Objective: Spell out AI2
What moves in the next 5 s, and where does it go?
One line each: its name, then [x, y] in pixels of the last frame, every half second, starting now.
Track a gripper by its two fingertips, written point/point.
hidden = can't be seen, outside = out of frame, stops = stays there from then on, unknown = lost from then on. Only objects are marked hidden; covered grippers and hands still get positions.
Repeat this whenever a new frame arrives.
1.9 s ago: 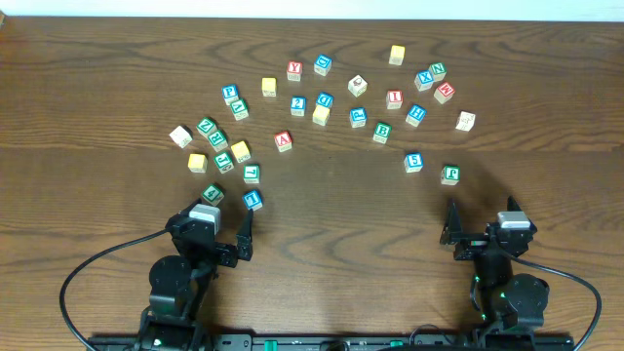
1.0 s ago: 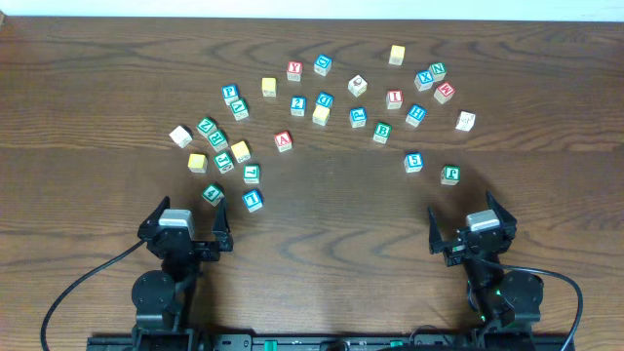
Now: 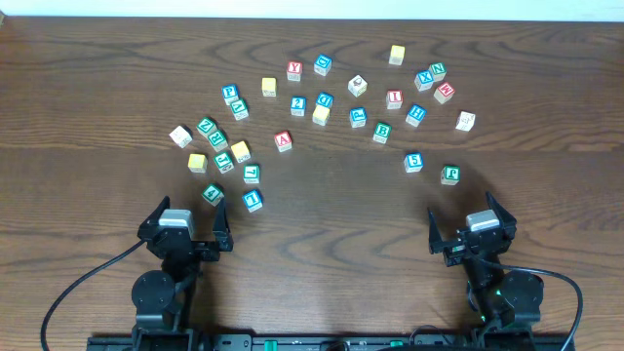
robot's left gripper: [171, 199]/[222, 201] [171, 199]/[222, 201] [171, 199]/[222, 201] [170, 200]/[222, 202] [170, 197]/[221, 199] [167, 180]/[220, 183] [162, 167]/[217, 170] [162, 147]/[218, 150] [179, 149]/[232, 152] [193, 149]/[238, 146] [198, 139]/[244, 135]

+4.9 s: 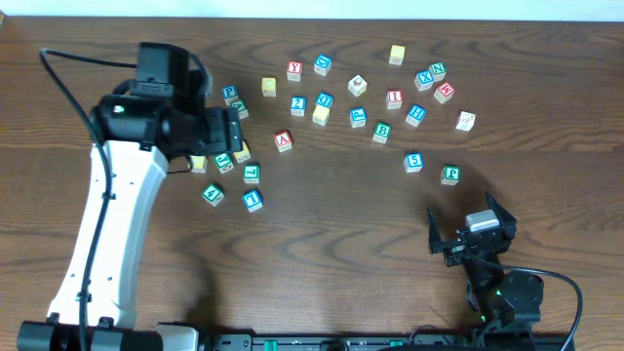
robot's left gripper: [194, 139]/[240, 134] [229, 135]/[274, 132] [263, 133]/[299, 129] [263, 116]/[297, 111] [261, 130]/[290, 126] [260, 126]/[285, 120] [265, 133]/[288, 127] [269, 133]/[290, 127] [271, 143]/[290, 138] [274, 143]/[286, 140] [272, 146]/[283, 144]

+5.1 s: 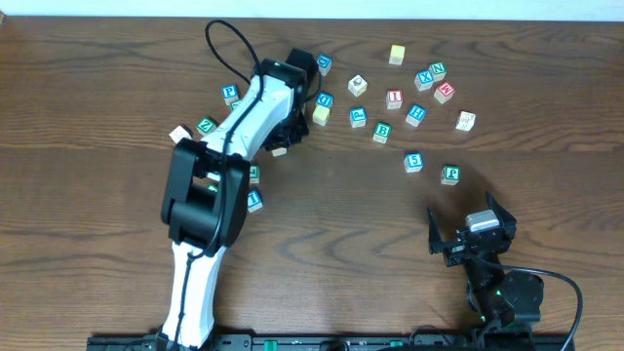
red letter A block: [279, 146] [270, 150] [287, 167] [300, 164] [305, 163] [310, 165] [312, 165] [311, 166] [313, 160] [309, 157] [306, 157]
robot's left gripper: [271, 145]/[282, 142] [263, 149]/[275, 148] [281, 166]/[293, 166] [295, 162]/[307, 162] [299, 162]/[310, 162] [306, 163]/[317, 164] [306, 163]/[318, 164] [304, 165]/[316, 165] [308, 158]/[319, 158] [298, 153]/[309, 153] [299, 156]/[310, 156]

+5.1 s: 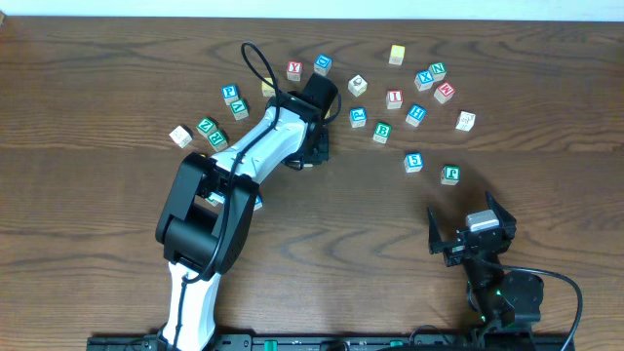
robot's left gripper: [300, 156]/[311, 156] [301, 157]/[313, 157] [297, 157]/[317, 158] [269, 131]/[297, 129] [198, 136]/[251, 127] [189, 143]/[242, 132] [189, 140]/[242, 130] [173, 139]/[226, 127] [128, 141]/[183, 121] stops
robot's right gripper: [430, 208]/[482, 193] [430, 208]/[482, 193] [430, 208]/[482, 193] [430, 208]/[482, 193] [430, 208]/[482, 193] [429, 208]/[481, 193] [431, 201]/[485, 186] [436, 178]/[490, 161] [441, 161]/[497, 143] [433, 157]/[484, 140] [424, 142]/[472, 123]

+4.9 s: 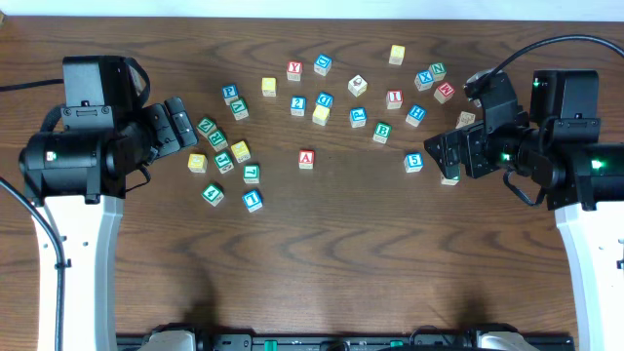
robot's right gripper: [426, 144]/[475, 126] [427, 120]/[474, 110] [425, 70]/[473, 64] [413, 66]/[447, 63] [393, 84]/[421, 81] [386, 93]/[412, 91] [385, 96]/[410, 94] [384, 95]/[407, 94] [387, 96]/[406, 95] [388, 97]/[404, 97] [392, 100]/[400, 100]

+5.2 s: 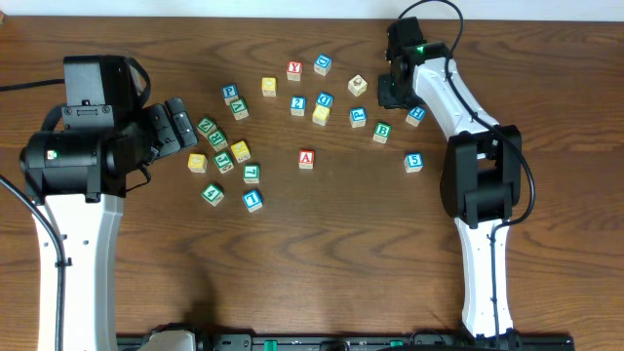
red letter I block: hidden hidden hidden [397, 97] [351, 128] [341, 135] [336, 137] [336, 137] [338, 137] [338, 145] [338, 152]
robot's right gripper: [392, 101]/[400, 100] [395, 84]/[405, 84] [403, 71]/[414, 70] [388, 101]/[400, 100] [345, 123]/[358, 122] [330, 141]/[341, 140] [327, 121]/[344, 120] [327, 129]/[344, 124] [334, 131]/[345, 127] [337, 138]/[347, 136] [336, 149]/[344, 148]

